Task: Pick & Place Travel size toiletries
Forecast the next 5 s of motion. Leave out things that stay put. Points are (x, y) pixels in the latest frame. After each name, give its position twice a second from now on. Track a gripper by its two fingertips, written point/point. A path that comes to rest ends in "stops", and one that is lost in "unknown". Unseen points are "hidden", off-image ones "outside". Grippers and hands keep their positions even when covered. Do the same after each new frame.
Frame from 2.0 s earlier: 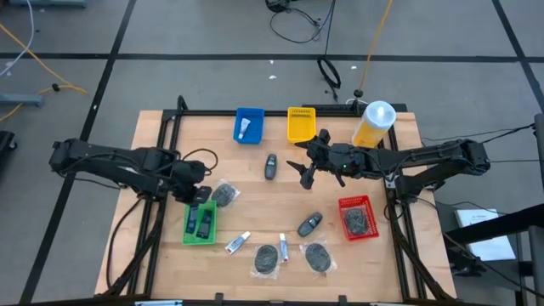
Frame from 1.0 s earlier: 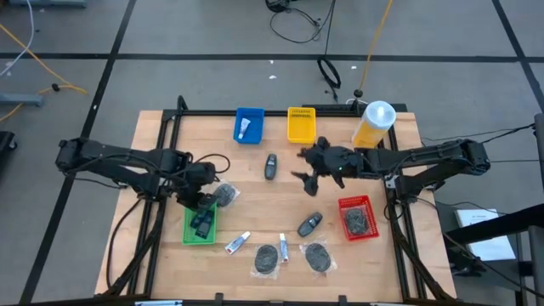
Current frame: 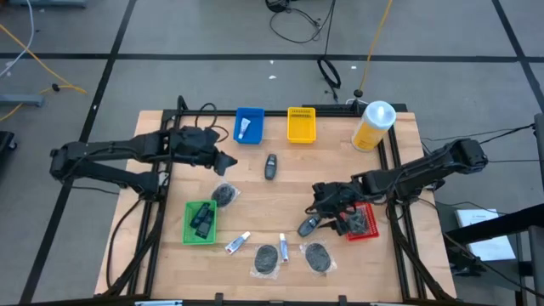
gray roll-on deodorant: (309, 224) (309, 224) (309, 224) (307, 222) (303, 219) (296, 204) (293, 179) (295, 156) (302, 125) (304, 99) (301, 112)
robot's left gripper: (235, 159)/(238, 161) (235, 154)/(239, 156) (235, 154)/(239, 156) (235, 154)/(239, 156) (235, 155)/(239, 157) (235, 155)/(239, 158) (235, 156)/(238, 160) (235, 156)/(238, 160) (230, 147)/(234, 151) (228, 139)/(231, 143) (228, 139)/(231, 143)
robot's right gripper: (317, 227)/(309, 211) (316, 230)/(307, 216) (316, 225)/(310, 215) (316, 224)/(312, 215) (310, 222)/(307, 214) (302, 209)/(301, 200) (298, 187)/(299, 178) (297, 162)/(300, 154) (300, 130)/(306, 127) (301, 109)/(307, 109) (298, 122)/(306, 122)

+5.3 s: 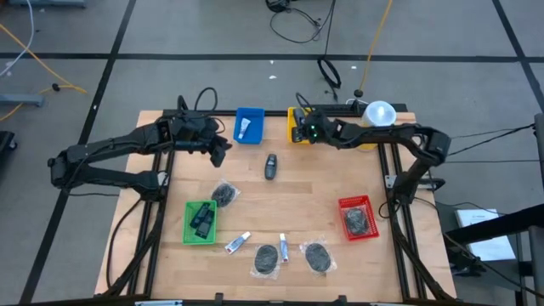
dark oval soap in clear wrapper: (224, 195) (224, 195) (224, 195) (224, 195) (224, 195) (223, 195) (222, 195) (223, 194) (227, 190) (244, 177) (262, 165)
robot's left gripper: (229, 141)/(232, 145) (227, 148)/(230, 153) (229, 156)/(231, 161) (225, 163)/(231, 172) (231, 180)/(232, 195) (238, 186)/(238, 201) (238, 189)/(238, 199) (238, 193)/(238, 194) (242, 188)/(242, 188) (257, 169)/(257, 169) (268, 147)/(268, 147)
robot's right gripper: (298, 128)/(305, 128) (297, 130)/(305, 129) (296, 126)/(306, 125) (307, 123)/(315, 119) (314, 122)/(320, 119) (314, 130)/(321, 127) (310, 130)/(316, 127) (306, 133)/(312, 129) (303, 142)/(308, 137) (296, 154)/(300, 147) (285, 168)/(289, 160)

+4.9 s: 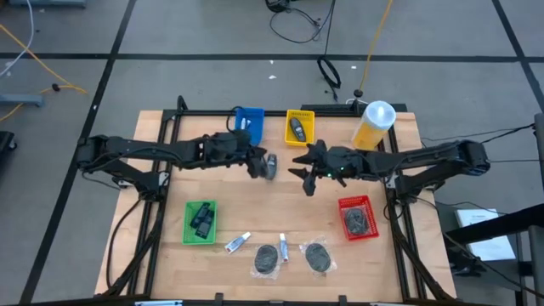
dark oval soap in clear wrapper: (261, 167) (268, 160) (270, 156) (271, 156) (284, 160) (313, 173) (337, 194) (354, 212) (358, 214) stops
robot's left gripper: (267, 150)/(267, 150) (268, 140)/(268, 140) (270, 137)/(270, 137) (271, 138)/(271, 139) (269, 140)/(274, 146) (264, 145)/(270, 153) (262, 152)/(267, 160) (263, 160)/(267, 168) (257, 178)/(260, 187) (253, 200)/(256, 208) (242, 214)/(245, 222)
robot's right gripper: (288, 168)/(292, 160) (273, 170)/(278, 158) (270, 161)/(274, 153) (273, 157)/(273, 156) (289, 159)/(289, 159) (324, 173)/(324, 173) (346, 199)/(346, 199) (364, 214)/(364, 214) (361, 217)/(361, 217) stops

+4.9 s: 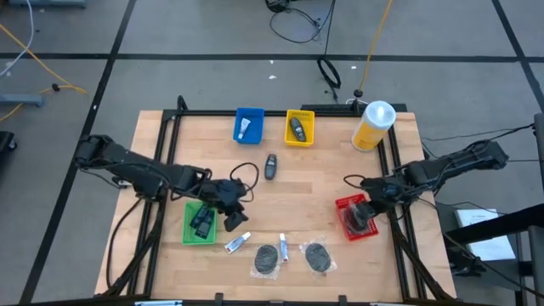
small toothpaste tube: (237, 243) (237, 243) (237, 243) (237, 243) (237, 243) (237, 250) (237, 266) (233, 282) stops
robot's left gripper: (245, 211)/(248, 220) (235, 228)/(239, 236) (229, 221)/(234, 229) (237, 225)/(242, 234) (244, 228)/(250, 237) (242, 227)/(248, 235) (244, 231)/(244, 231) (245, 234)/(245, 234) (255, 214)/(255, 214) (260, 195)/(260, 196) (253, 215)/(257, 221)
robot's right gripper: (362, 219)/(365, 217) (364, 215)/(366, 214) (350, 198)/(350, 198) (346, 176)/(346, 175) (342, 172)/(342, 171) (342, 172)/(342, 172) (343, 171)/(342, 170) (344, 161)/(344, 161) stops

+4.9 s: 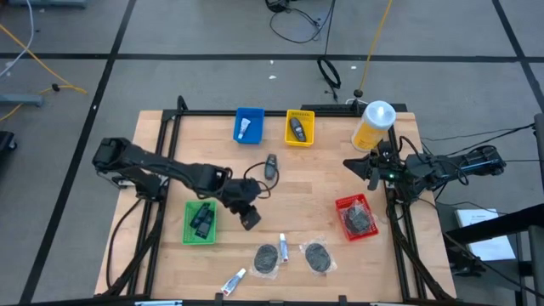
small toothpaste tube: (233, 282) (233, 282) (233, 282) (233, 282) (233, 282) (234, 283) (235, 284) (235, 284) (238, 282) (250, 256) (257, 202)
robot's left gripper: (254, 213)/(257, 218) (243, 235)/(251, 241) (243, 264)/(252, 271) (237, 270)/(247, 277) (232, 264)/(242, 271) (231, 275)/(242, 279) (231, 273)/(243, 275) (232, 272)/(241, 274) (235, 271)/(239, 272) (250, 250)/(254, 251) (258, 191)/(261, 192)
robot's right gripper: (343, 162)/(343, 161) (342, 167)/(343, 166) (342, 172)/(342, 171) (342, 174)/(342, 173) (342, 174)/(342, 173) (342, 174)/(342, 173) (342, 174)/(342, 173) (342, 174)/(342, 173) (342, 174)/(342, 173) (342, 174)/(342, 173) (338, 178)/(338, 176)

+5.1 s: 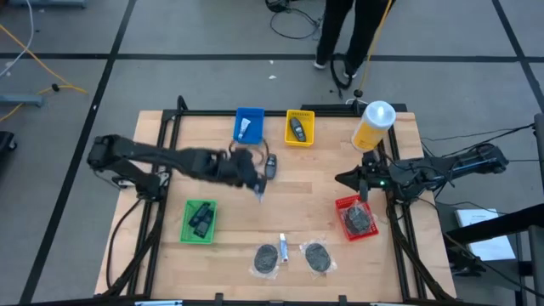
small toothpaste tube: (258, 190) (249, 153) (243, 125) (245, 127) (247, 127) (250, 127) stops
robot's left gripper: (257, 178)/(261, 180) (246, 128)/(250, 129) (235, 104)/(239, 105) (243, 110)/(246, 112) (245, 116)/(248, 117) (247, 117)/(251, 119) (246, 115)/(254, 119) (251, 132)/(258, 137) (249, 185)/(256, 192) (246, 215)/(253, 222) (246, 220)/(253, 228)
robot's right gripper: (335, 178)/(335, 177) (323, 180)/(323, 178) (312, 176)/(312, 175) (303, 173)/(304, 172) (298, 172)/(298, 172) (296, 180)/(296, 180) (304, 203)/(304, 203) (317, 230)/(317, 230) (327, 241)/(324, 235) (327, 251)/(318, 241) (326, 247)/(316, 237)

